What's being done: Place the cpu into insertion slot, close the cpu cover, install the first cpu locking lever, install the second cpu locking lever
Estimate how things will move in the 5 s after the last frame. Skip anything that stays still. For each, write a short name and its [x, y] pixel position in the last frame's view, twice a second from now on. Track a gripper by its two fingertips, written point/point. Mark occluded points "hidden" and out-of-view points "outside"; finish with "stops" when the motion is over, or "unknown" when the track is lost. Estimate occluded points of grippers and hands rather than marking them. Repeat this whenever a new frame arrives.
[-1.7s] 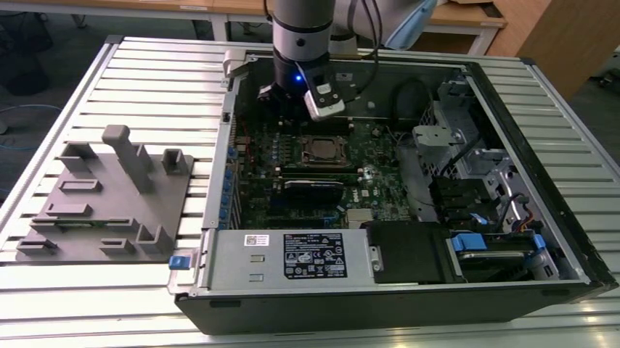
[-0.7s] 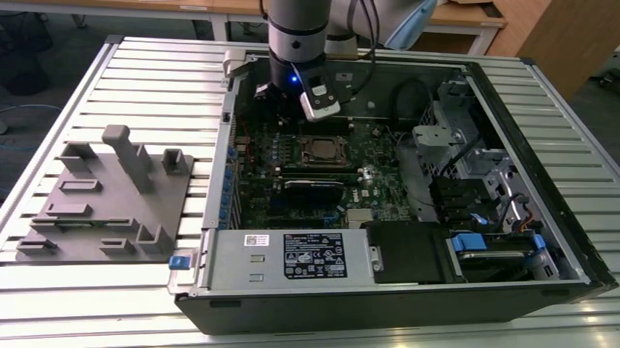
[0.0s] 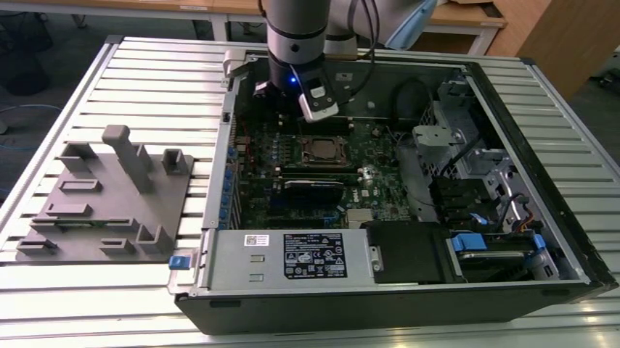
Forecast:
metal cpu locking lever: [300, 125] [300, 125] [301, 125] [304, 125] [306, 125] [309, 125] [311, 125] [313, 126] [315, 127] stops
gripper: [294, 133]/[293, 133] [293, 132]/[293, 132] [293, 129]/[292, 129] [293, 128]/[292, 128] [296, 128]/[296, 128] [303, 128]/[303, 128] [309, 128]/[309, 128] [309, 128]/[309, 128] [310, 131]/[310, 131] stops

